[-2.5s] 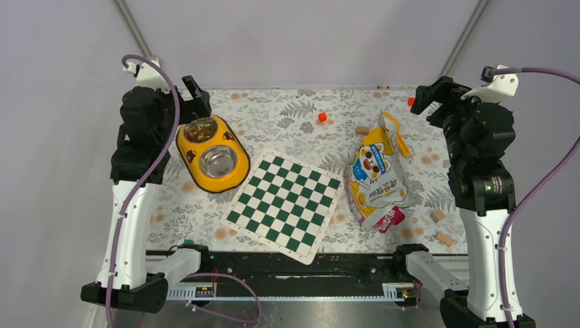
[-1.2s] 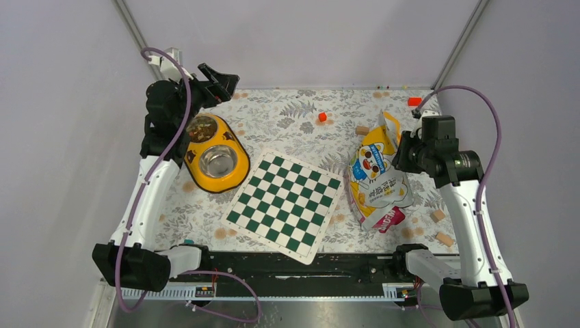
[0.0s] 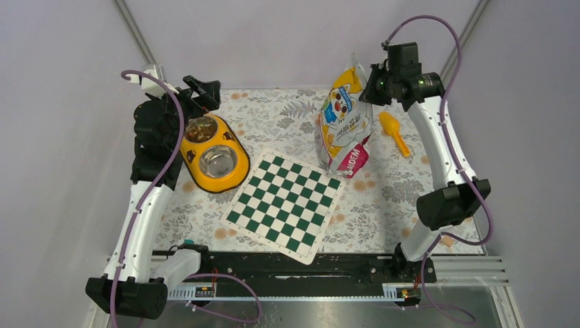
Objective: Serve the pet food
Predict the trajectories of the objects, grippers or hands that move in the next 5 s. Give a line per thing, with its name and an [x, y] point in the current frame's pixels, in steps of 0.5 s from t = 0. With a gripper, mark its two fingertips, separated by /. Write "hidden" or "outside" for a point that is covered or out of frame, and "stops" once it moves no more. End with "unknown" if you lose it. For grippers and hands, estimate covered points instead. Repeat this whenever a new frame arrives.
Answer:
yellow and white pet food bag: [345, 123] [341, 132] [336, 140] [334, 148] stops
robot's left gripper: [192, 89]/[218, 81] [190, 98]/[216, 89] [191, 104]/[216, 94] [201, 102]/[225, 96] [260, 103]/[276, 102] [322, 106]/[336, 101] [332, 111]/[344, 104] [342, 115]/[352, 110] [349, 114]/[354, 112] stops
robot's right gripper: [360, 97]/[360, 97] [350, 111]/[350, 111] [346, 109]/[347, 110] [345, 69]/[368, 76] [362, 102]/[376, 111] [358, 110]/[364, 114] [352, 111]/[357, 114] [353, 114]/[356, 116] [354, 116]/[357, 118] stops

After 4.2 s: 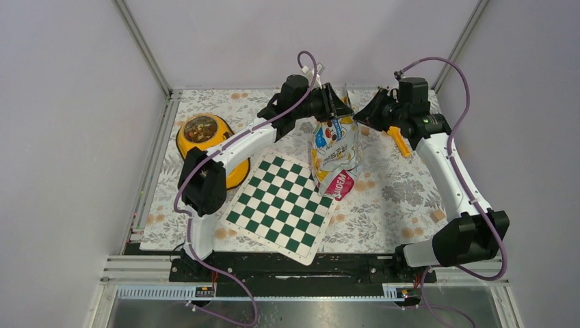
robot's left gripper: [349, 114]/[353, 112] [350, 114]/[352, 113] [348, 116]/[352, 114] [351, 113]/[351, 113] [346, 113]/[346, 113] stops
robot's right gripper: [354, 117]/[358, 119] [356, 119]/[356, 119] [356, 118]/[356, 118] [354, 118]/[354, 118] [355, 118]/[355, 118] [354, 114]/[359, 117] [342, 103]/[347, 106] [344, 102]/[353, 107] [346, 100]/[354, 105] [346, 105]/[351, 108] [348, 105]/[350, 106]

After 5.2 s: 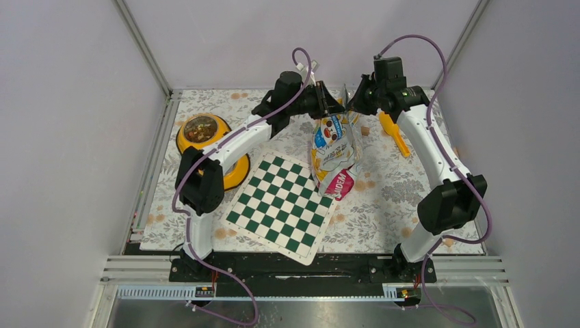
yellow and white pet food bag: [335, 148] [335, 148] [335, 146] [334, 147] [335, 147] [335, 148] [337, 145] [353, 144] [358, 149] [362, 150] [371, 150]
robot's left gripper: [343, 111]/[345, 110] [345, 109]/[345, 109] [332, 107]/[333, 107] [336, 112]/[346, 108] [333, 117]/[343, 114] [348, 128]/[349, 128] [326, 118]/[327, 118] [321, 113]/[321, 113] [321, 136]/[323, 135] [317, 118]/[326, 114] [299, 102]/[312, 96]
robot's right gripper: [347, 107]/[348, 107] [349, 107]/[349, 107] [359, 107]/[361, 108] [343, 119]/[352, 121] [349, 131]/[357, 133] [349, 134]/[352, 135] [367, 131]/[367, 131] [387, 115]/[387, 115] [380, 131]/[381, 131] [374, 101]/[394, 105] [423, 95]/[441, 109]

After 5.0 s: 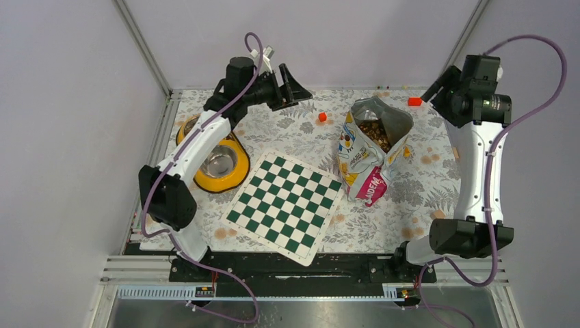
orange plastic scoop: [394, 132] [394, 132] [394, 132] [394, 132] [394, 132] [394, 132] hidden hidden hidden hidden [400, 113]
robot's left gripper: [298, 102]/[311, 95] [290, 105]/[298, 112] [294, 124]/[283, 144] [291, 106]/[283, 117] [283, 93]/[286, 100] [267, 94]/[280, 97] [260, 91]/[274, 95] stops
robot's right gripper: [425, 98]/[443, 112] [424, 124]/[442, 143] [415, 132]/[433, 146] [393, 146]/[412, 152] [396, 152]/[410, 157] [402, 151]/[402, 151] [399, 123]/[415, 131] [393, 143]/[406, 148] [394, 145]/[405, 148] [397, 149]/[401, 150] [398, 128]/[402, 130]

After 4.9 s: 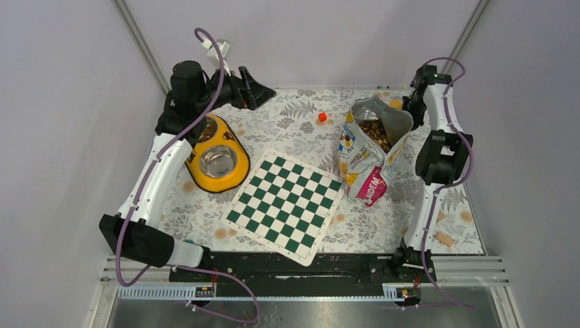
orange plastic scoop: [401, 113] [400, 115] [397, 123] [396, 129] [395, 133] hidden hidden hidden [396, 118] [406, 68] [356, 93]
robot's left gripper: [258, 87]/[275, 91] [256, 89]/[272, 94] [255, 91]/[271, 95] [255, 94]/[271, 98] [255, 95]/[271, 99] [254, 97]/[271, 100] [254, 98]/[271, 100] [252, 98]/[270, 101] [251, 99]/[270, 102] [253, 97]/[271, 101] [300, 90]/[317, 105]
robot's right gripper: [398, 132]/[401, 133] [398, 124]/[402, 126] [406, 115]/[406, 115] [402, 130]/[415, 136] [407, 131]/[411, 140] [406, 131]/[408, 137] [408, 136]/[409, 143] [407, 137]/[407, 137] [425, 107]/[425, 107] [446, 50]/[446, 50] [387, 65]/[387, 65]

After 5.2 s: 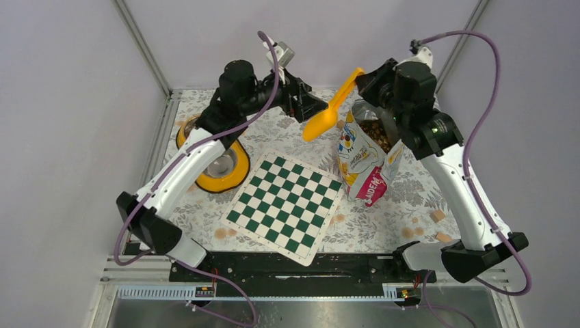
orange plastic scoop: [329, 109] [316, 121] [310, 117] [302, 103] [295, 99] [294, 99] [298, 93] [302, 97] [306, 107] [306, 111] [305, 114]
robot's left gripper: [313, 89]/[328, 104] [325, 103]/[335, 111] [322, 99]/[326, 102] [317, 75]/[318, 78] [306, 86]/[302, 94] [307, 81]/[305, 88] [307, 64]/[305, 85] [289, 67]/[297, 77] [286, 85]/[295, 85] [287, 98]/[294, 98] [290, 101]/[297, 99]
robot's right gripper: [358, 78]/[358, 78] [335, 90]/[335, 90] [324, 89]/[345, 93] [307, 110]/[319, 101] [298, 125]/[295, 113] [290, 122]/[288, 119] [287, 112]/[287, 112] [305, 113]/[305, 113] [309, 120]/[309, 120] [311, 122]/[311, 122] [305, 122]/[305, 122]

